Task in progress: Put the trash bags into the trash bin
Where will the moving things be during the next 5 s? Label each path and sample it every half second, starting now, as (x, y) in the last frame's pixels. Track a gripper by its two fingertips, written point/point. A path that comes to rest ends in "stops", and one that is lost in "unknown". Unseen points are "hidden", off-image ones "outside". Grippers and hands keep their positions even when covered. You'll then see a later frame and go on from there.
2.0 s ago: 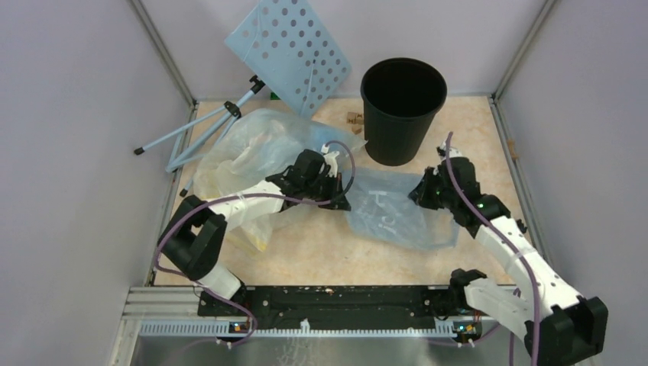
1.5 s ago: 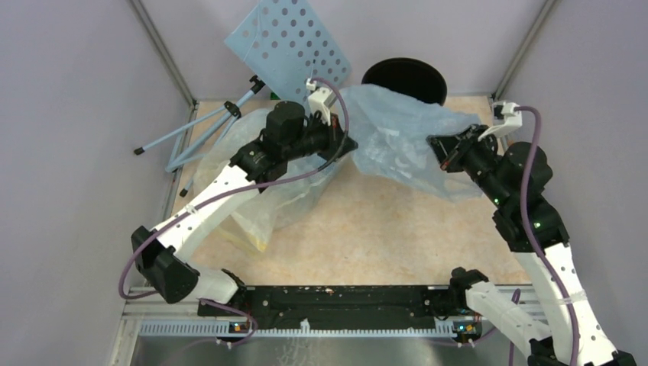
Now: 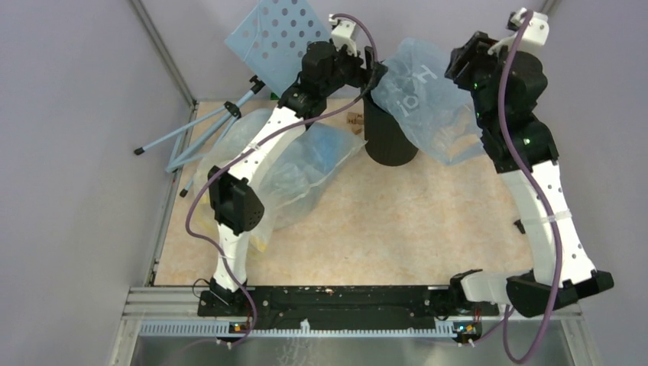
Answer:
blue plastic trash bag: (429, 101) (430, 106) (430, 110) (418, 135) (395, 150) (383, 161) (385, 167) (382, 181) (377, 186) (373, 181) (369, 175)
black trash bin: (402, 110) (402, 110) (402, 110) (398, 123) (379, 139) (362, 155) (366, 162) (373, 165) stops
robot's left gripper: (362, 61)/(384, 67) (349, 72)/(369, 73) (356, 90)/(372, 90) (364, 89)/(364, 89) (351, 101)/(351, 101) (333, 114)/(333, 114) (339, 123)/(339, 123) (333, 120)/(349, 123) (304, 139)/(328, 146) (314, 181)/(330, 184) (344, 193)/(345, 193)
robot's right gripper: (455, 50)/(475, 56) (409, 55)/(410, 55) (393, 97)/(394, 97) (391, 96)/(394, 96) (388, 86)/(402, 83) (412, 104)/(441, 102) (421, 124)/(427, 123) (391, 134)/(392, 134) (379, 147)/(398, 141) (385, 138)/(411, 126) (383, 180)/(393, 169)

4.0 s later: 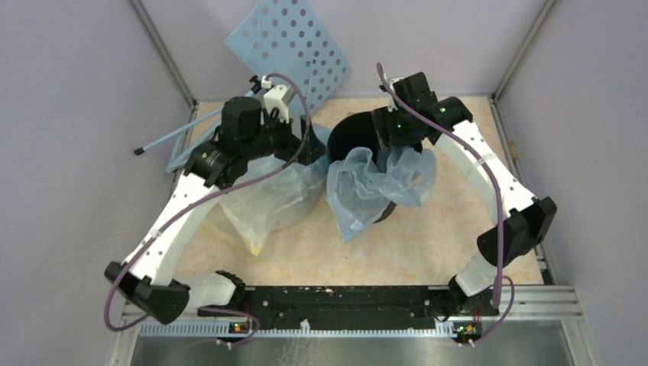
blue plastic trash bag: (377, 186) (373, 180) (369, 174) (366, 167) (366, 148) (361, 156) (358, 156) (356, 156) (355, 156) (354, 156) (349, 156)
robot's left gripper: (302, 142)/(327, 148) (316, 182)/(332, 186) (344, 193)/(345, 193) (321, 153)/(321, 153) (312, 145)/(312, 145) (316, 144)/(316, 144) (308, 139)/(308, 139) (308, 140)/(308, 140) (310, 139)/(310, 139) (311, 140)/(311, 140) (290, 143)/(313, 144)
robot's right gripper: (379, 146)/(399, 140) (385, 139)/(411, 127) (383, 180)/(393, 170) (396, 157)/(397, 157) (411, 121)/(444, 114) (406, 149)/(436, 137) (400, 161)/(429, 142) (395, 167)/(422, 145) (399, 176)/(415, 158) (395, 173)/(396, 172) (373, 147)/(373, 147)

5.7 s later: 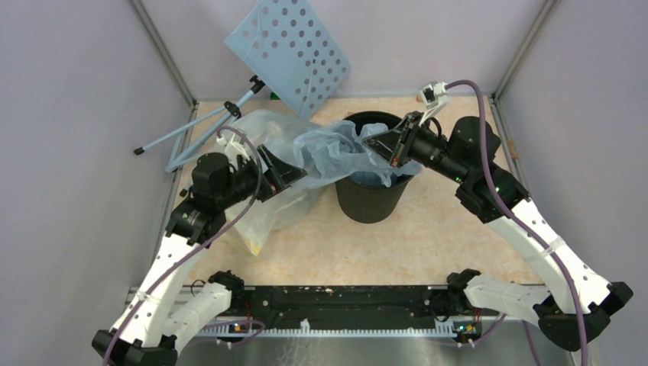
blue plastic trash bag: (350, 154) (363, 147) (368, 145) (361, 149) (364, 149) (367, 148) stops
robot's left gripper: (289, 182)/(304, 171) (299, 158)/(299, 158) (290, 139)/(290, 139) (290, 146)/(290, 146) (301, 135)/(301, 135) (317, 144)/(317, 144) (327, 152)/(327, 152) (324, 160)/(324, 160) (311, 152)/(321, 150) (287, 158)/(304, 153) (296, 170)/(299, 151)
robot's right gripper: (363, 139)/(363, 139) (390, 129)/(390, 129) (444, 117)/(444, 117) (443, 139)/(447, 140) (430, 131)/(441, 134) (432, 140)/(432, 140) (416, 158)/(416, 158) (421, 160)/(421, 160) (433, 152)/(443, 156) (442, 151)/(458, 163) (437, 152)/(438, 170)

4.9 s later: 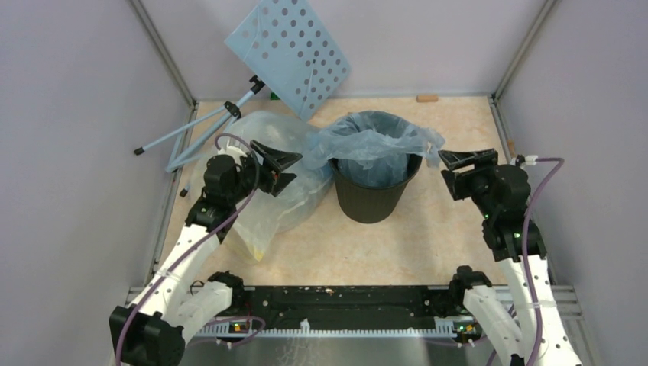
blue plastic trash bag: (372, 146) (372, 146) (373, 146) (374, 145) (372, 145) (372, 149) (373, 153) (373, 156) (375, 159) (377, 160) (381, 161)
robot's left gripper: (295, 172)/(300, 154) (308, 167)/(310, 149) (318, 167)/(319, 152) (321, 158)/(321, 158) (323, 161)/(323, 161) (329, 174)/(329, 174) (336, 187)/(336, 187) (326, 198)/(326, 198) (311, 185)/(323, 179) (312, 164)/(317, 163) (331, 162)/(331, 162)
robot's right gripper: (441, 151)/(443, 169) (431, 147)/(430, 161) (430, 149)/(429, 157) (426, 159)/(426, 160) (421, 171)/(421, 171) (419, 179)/(419, 180) (422, 183)/(422, 183) (429, 183)/(429, 184) (450, 155)/(466, 165) (401, 132)/(401, 132) (369, 166)/(369, 166)

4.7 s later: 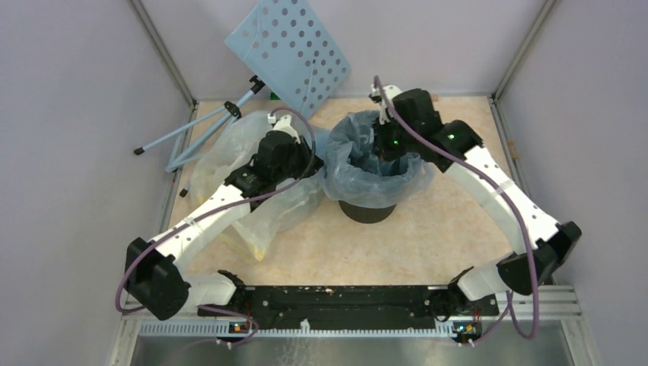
blue plastic trash bag: (378, 160) (385, 162) (390, 162) (396, 161) (402, 161) stops
black trash bin: (376, 165) (383, 166) (391, 167) (397, 167) (403, 168) stops
robot's left gripper: (320, 162)/(322, 162) (341, 167)/(342, 167) (348, 173)/(349, 173) (356, 173)/(356, 172) (355, 172)/(361, 171) (350, 162)/(360, 161) stops
robot's right gripper: (372, 151)/(373, 151) (373, 182)/(374, 181) (386, 196)/(386, 196) (387, 202)/(388, 202) (388, 211)/(388, 211) (385, 213)/(385, 213) (387, 208)/(387, 208) (387, 196)/(388, 196) (386, 215)/(387, 215) (389, 207)/(389, 207) (395, 183)/(395, 183)

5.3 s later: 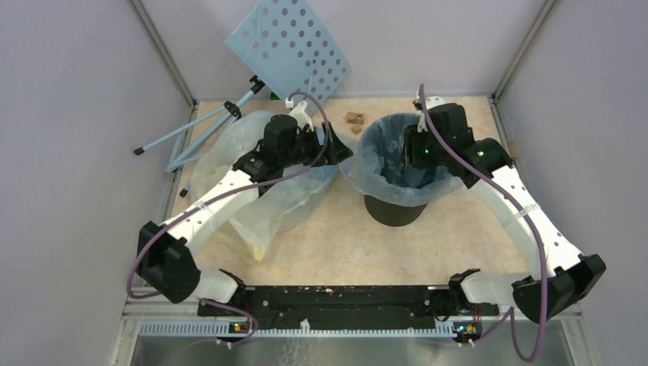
blue plastic trash bag: (403, 160) (405, 160) (406, 160) (406, 159) (405, 159) (403, 159) (402, 159) (402, 159) (400, 156) (393, 137) (392, 121)
black trash bin: (404, 168) (404, 168) (404, 168) (404, 168) (404, 168) (404, 168) (404, 168) (404, 168) (402, 165) (393, 148) (389, 133)
robot's left gripper: (330, 154)/(351, 152) (330, 154)/(348, 152) (338, 163)/(351, 161) (344, 167)/(350, 165) (351, 174)/(351, 173) (352, 175)/(356, 173) (320, 167)/(336, 161) (314, 184)/(330, 180) (329, 205)/(332, 205) (315, 201)/(325, 202) (259, 172)/(277, 168)
robot's right gripper: (401, 158)/(415, 156) (467, 136)/(484, 141) (463, 161)/(472, 168) (458, 152)/(470, 161) (455, 163)/(455, 163) (441, 176)/(442, 177) (457, 166)/(471, 184) (446, 190)/(458, 205) (410, 213)/(415, 220) (395, 187)/(400, 195) (395, 171)/(406, 182)

